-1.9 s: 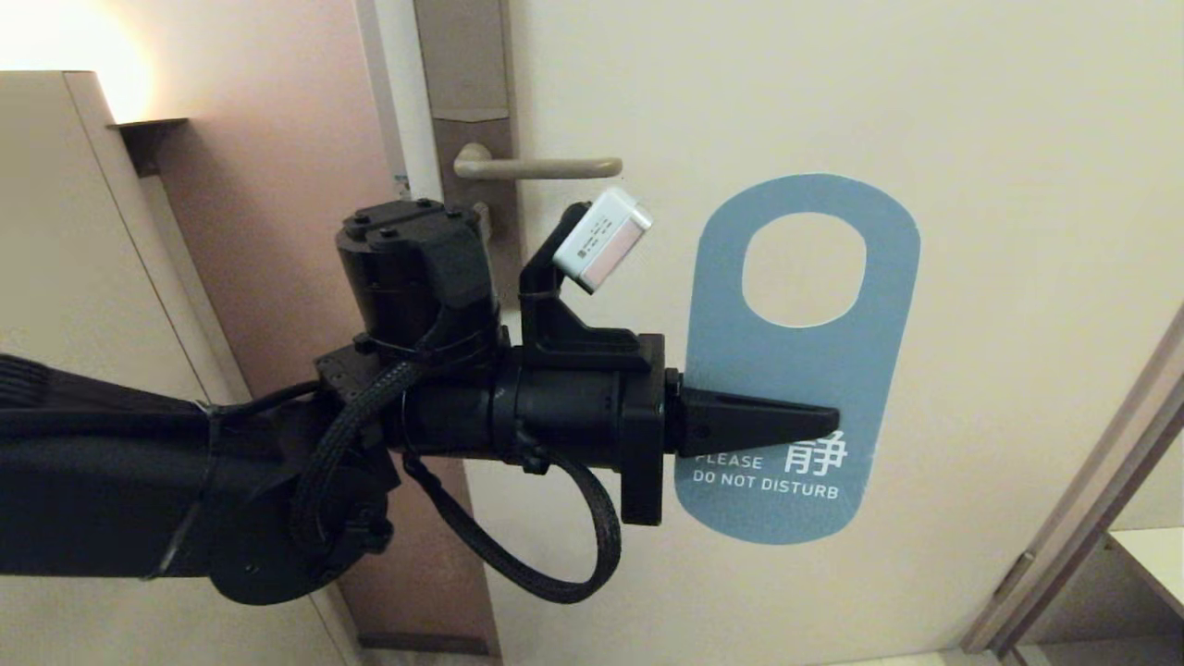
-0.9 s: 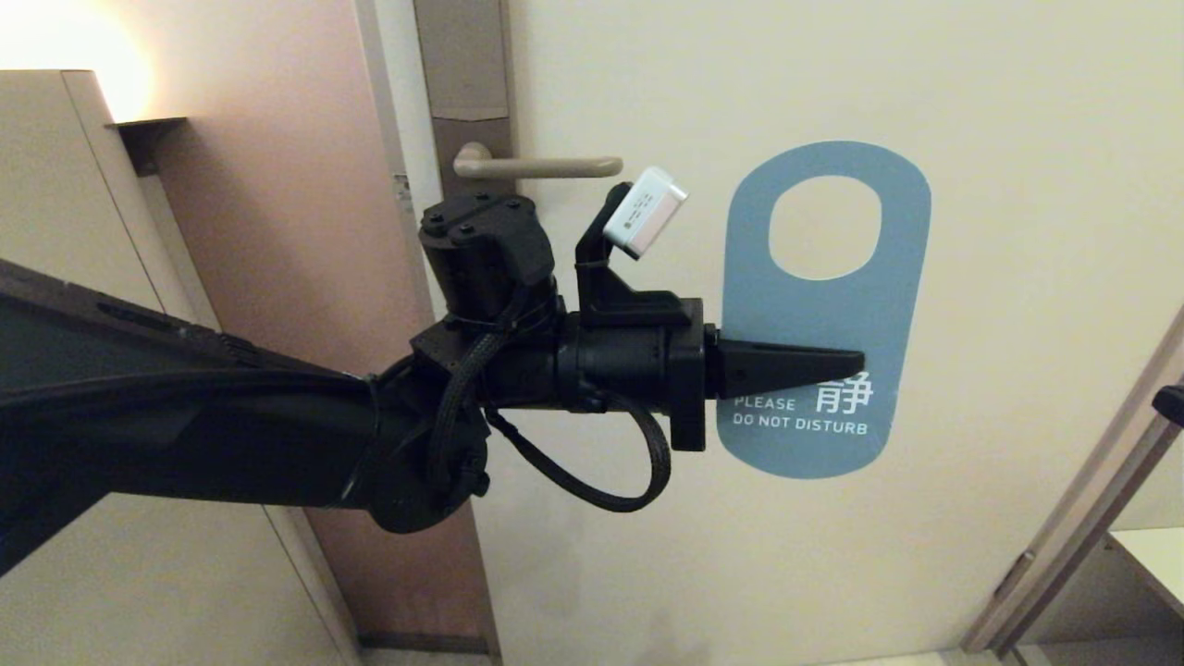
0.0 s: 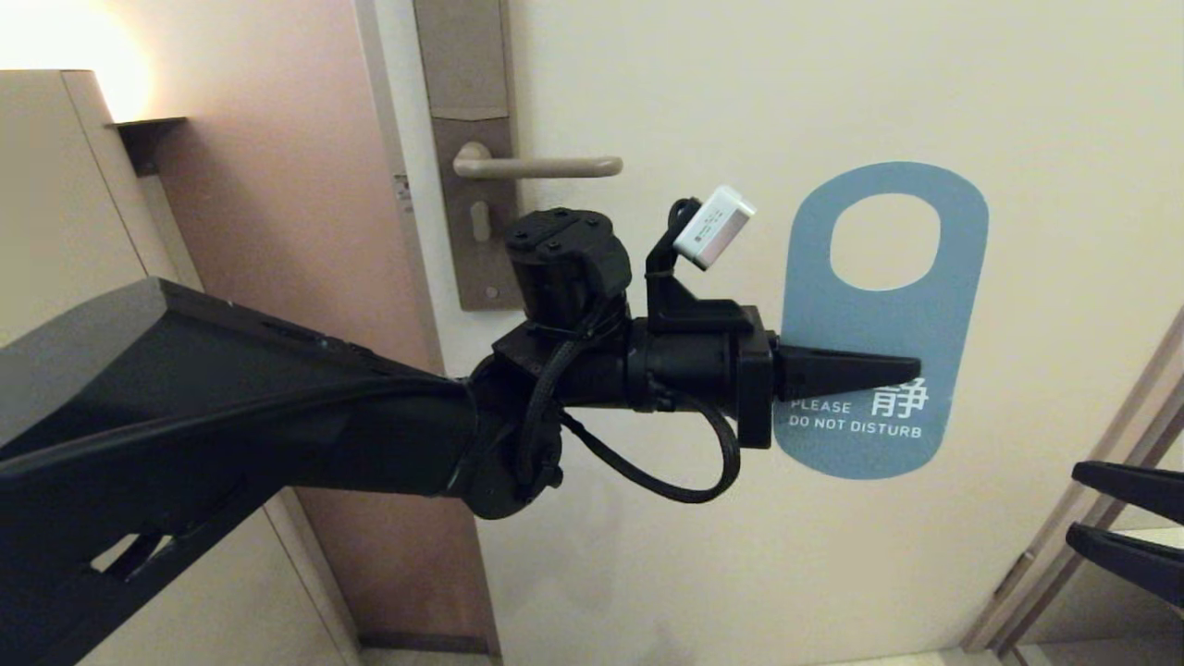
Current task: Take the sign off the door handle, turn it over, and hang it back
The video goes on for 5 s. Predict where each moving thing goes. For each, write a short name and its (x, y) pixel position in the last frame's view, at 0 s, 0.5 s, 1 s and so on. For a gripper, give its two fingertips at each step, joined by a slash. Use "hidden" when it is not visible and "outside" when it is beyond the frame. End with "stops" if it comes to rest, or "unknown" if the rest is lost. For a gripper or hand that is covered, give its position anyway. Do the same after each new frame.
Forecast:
blue and white door sign: (881, 320) (941, 313) (1024, 317) (1071, 326) (1103, 336) (1121, 338) (1129, 334) (1151, 339) (1156, 348) stops
robot's left gripper: (905, 376)/(908, 378) (964, 376)/(967, 379) (1042, 379)/(1045, 381) (1095, 400)/(1099, 403) (1137, 397)/(1141, 400) (1144, 397)/(1148, 399) (1150, 395)/(1154, 398) (1177, 395)/(1181, 398) (1172, 397)/(1177, 400) (1145, 382)/outside (1130, 368)/outside
robot's right gripper: (1070, 521)/(1075, 461) (1059, 508)/(1060, 424) (1041, 478)/(1044, 390) (1066, 493)/(1060, 390) (1078, 521)/(1062, 405) (1080, 528)/(1063, 408) (1078, 516)/(1064, 415) (1076, 465)/(1075, 461) (1076, 466)/(1075, 462) (1074, 472)/(1074, 468) (1077, 475)/(1077, 472)

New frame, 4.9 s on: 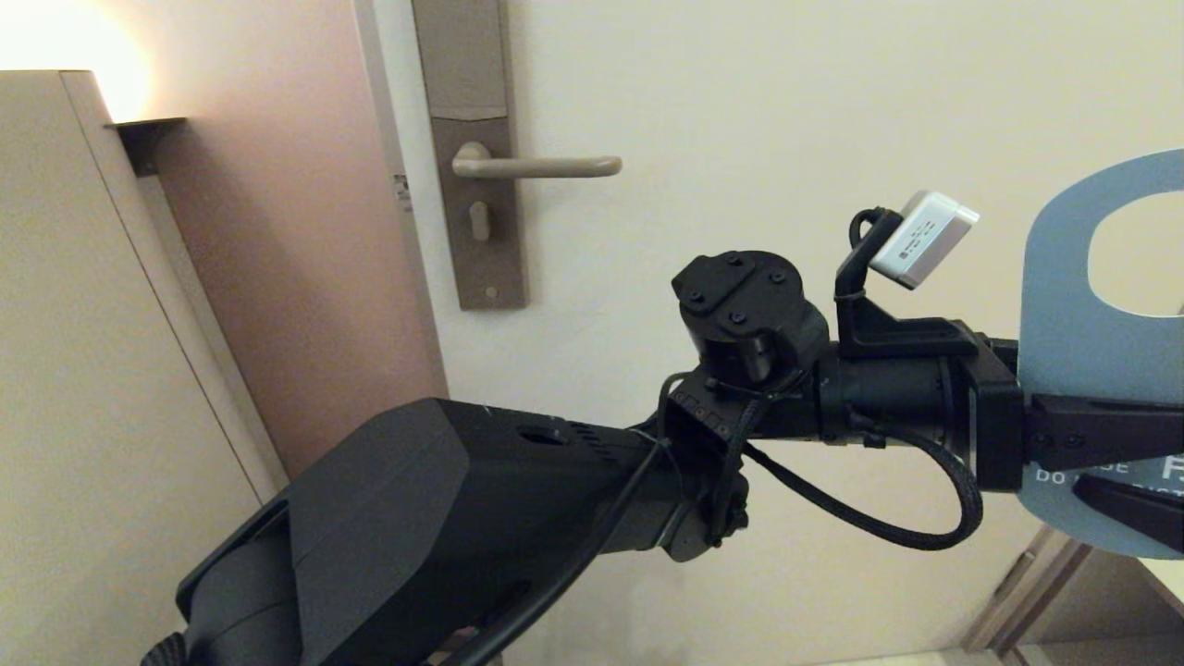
blue and white door sign: (1158, 353) (1154, 355) (1150, 357) (1147, 360) (1140, 374) (1135, 381) (1135, 383) (1136, 384) (1135, 386) (1139, 385) (1144, 382)
robot's left gripper: (1133, 369)/outside (1101, 355)/outside (1052, 335)/(1165, 408) (1008, 297)/(1108, 366) (971, 246)/(1052, 310) (945, 211)/(1023, 266) (959, 202)/(1039, 257) (981, 213)/(996, 223) (851, 150)/(852, 151) (754, 57)/(755, 57) outside
robot's right gripper: (1077, 475)/(1076, 471) (1077, 475)/(1077, 472) (1074, 477)/(1073, 474) (1072, 478)/(1072, 474) (1066, 488)/(1066, 484) (1062, 494)/(1061, 491) (1061, 496)/(1061, 492) (1064, 496)/(1064, 492) stops

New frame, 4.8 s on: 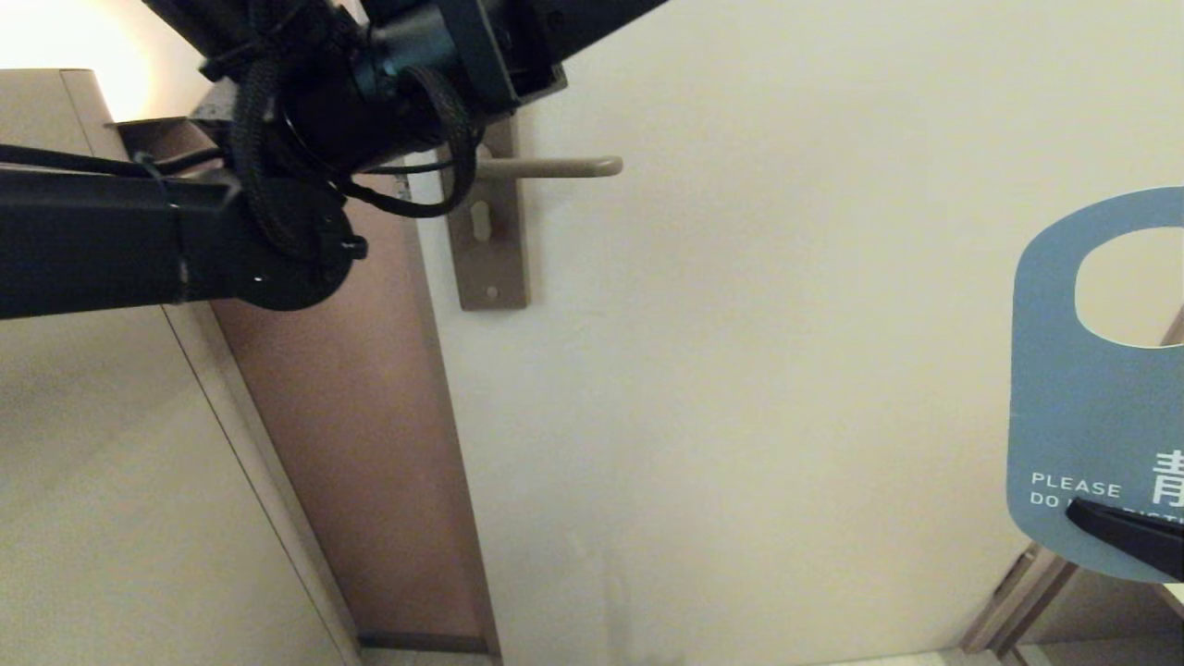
blue and white door sign: (1143, 383) (1144, 381) (1145, 379) (1147, 376) (1158, 372) (1171, 384) (1150, 407) (1128, 398) (1090, 301) (1047, 231) (982, 209)
robot's left gripper: outside (595, 87)/(596, 86) (478, 302)/(479, 303) (282, 381)/(284, 382) (176, 510)/(179, 510) (136, 640)/(139, 641) outside outside stops
robot's right gripper: (1071, 499)/(1070, 495) (1070, 498)/(1069, 495) (1069, 497)/(1068, 493) (1073, 489)/(1073, 486) (1083, 481)/(1083, 478) (1097, 485)/(1097, 481) (1089, 492)/(1090, 489) (1067, 506)/(1068, 503) (1024, 385)/(1026, 384) (982, 328)/(983, 327) (929, 300)/(931, 299)

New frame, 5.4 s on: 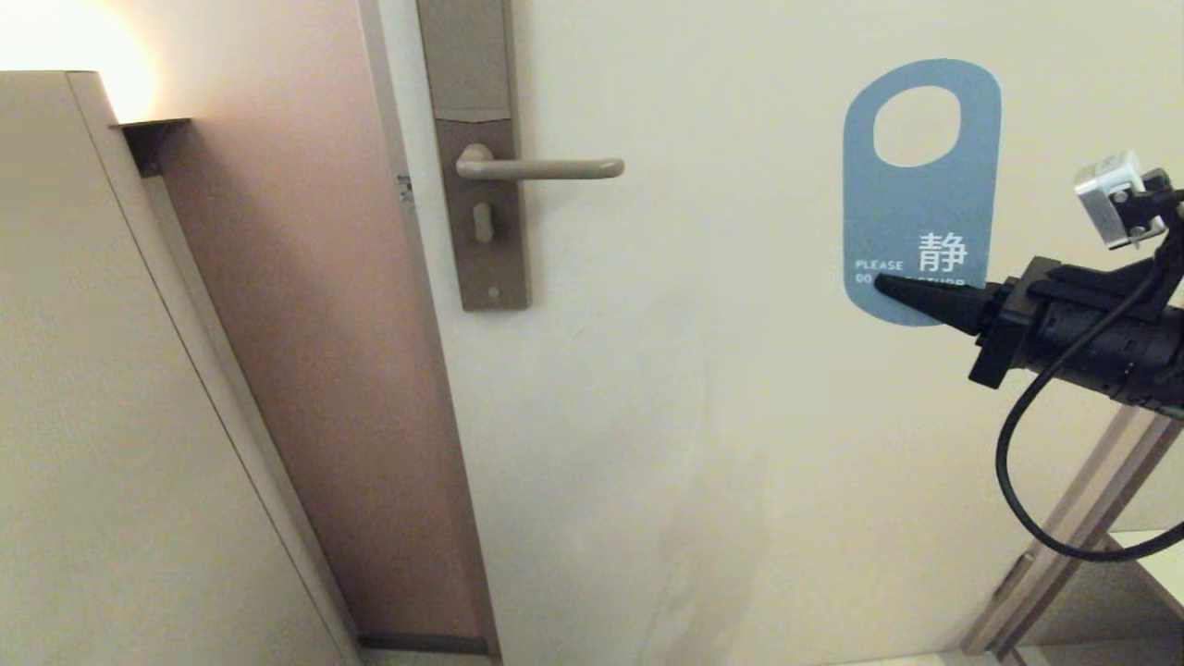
blue and white door sign: (919, 192) (824, 176) (755, 146) (691, 158) (676, 167) (664, 172) (651, 199) (624, 216) (585, 219) (560, 238) (550, 240)
robot's right gripper: (878, 278)/(879, 276) (796, 259)/(797, 258) (731, 229)/(733, 229) (676, 247)/(678, 246) (663, 241)/(666, 240) (652, 241)/(654, 240) (643, 263)/(645, 263) (628, 282)/(631, 281) (573, 283)/(575, 282) (554, 294)/(556, 293) (527, 310)/(578, 284)

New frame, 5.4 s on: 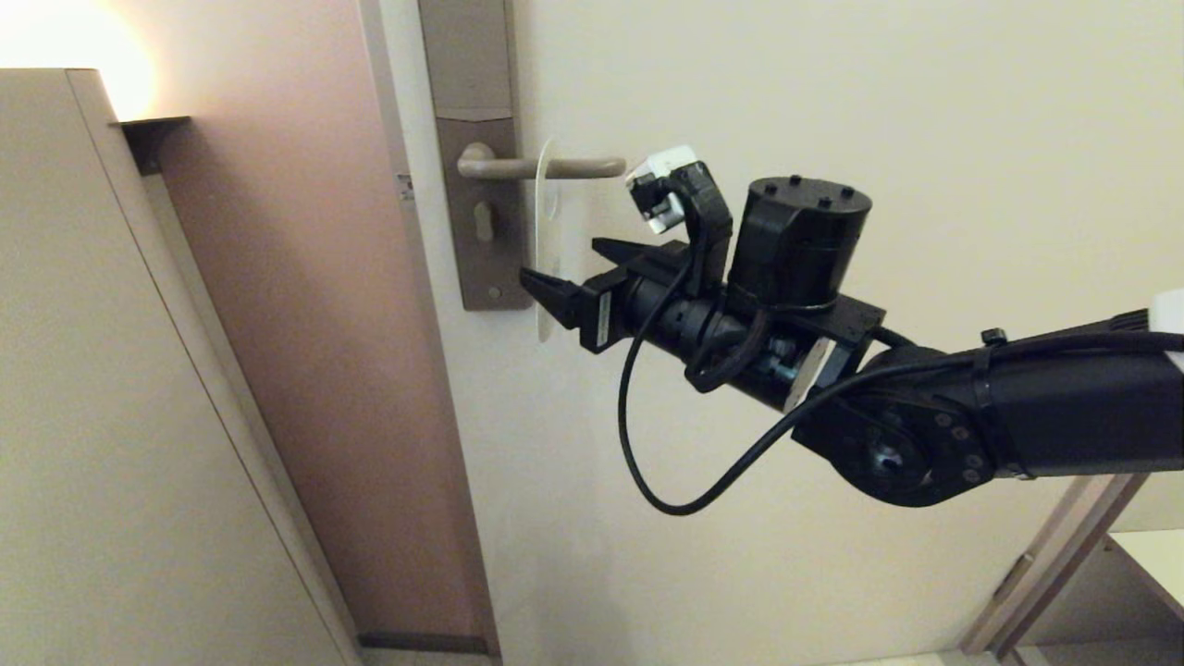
blue and white door sign: (546, 239) (553, 240) (555, 240) (552, 240) (550, 240) (548, 240) (499, 239) stops
robot's right gripper: (522, 268)/(596, 239) (552, 277)/(630, 240) (580, 260)/(629, 239) (608, 250)/(610, 249) (589, 249)/(591, 249) (551, 216)/(553, 215) (504, 226)/(506, 225) (497, 235)/(499, 234) (456, 231)/(458, 230) (436, 234)/(438, 232) (440, 243)/(442, 242)

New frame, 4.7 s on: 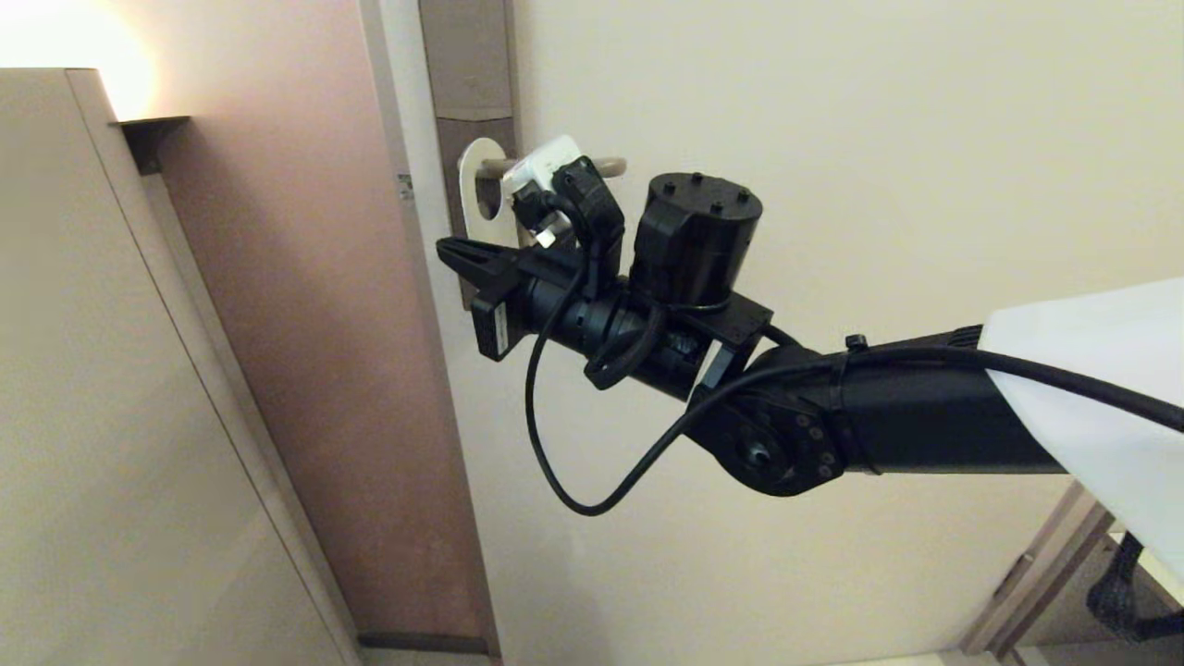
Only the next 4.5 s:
robot's right gripper: (439, 241)/(441, 239) (439, 242)/(441, 241) (489, 276)/(491, 274) (492, 257)/(493, 256) (479, 262)/(481, 261) (480, 252)/(481, 251) (492, 251)/(493, 250) (500, 259)/(501, 258) (527, 279)/(529, 278) (698, 291)/(700, 291)

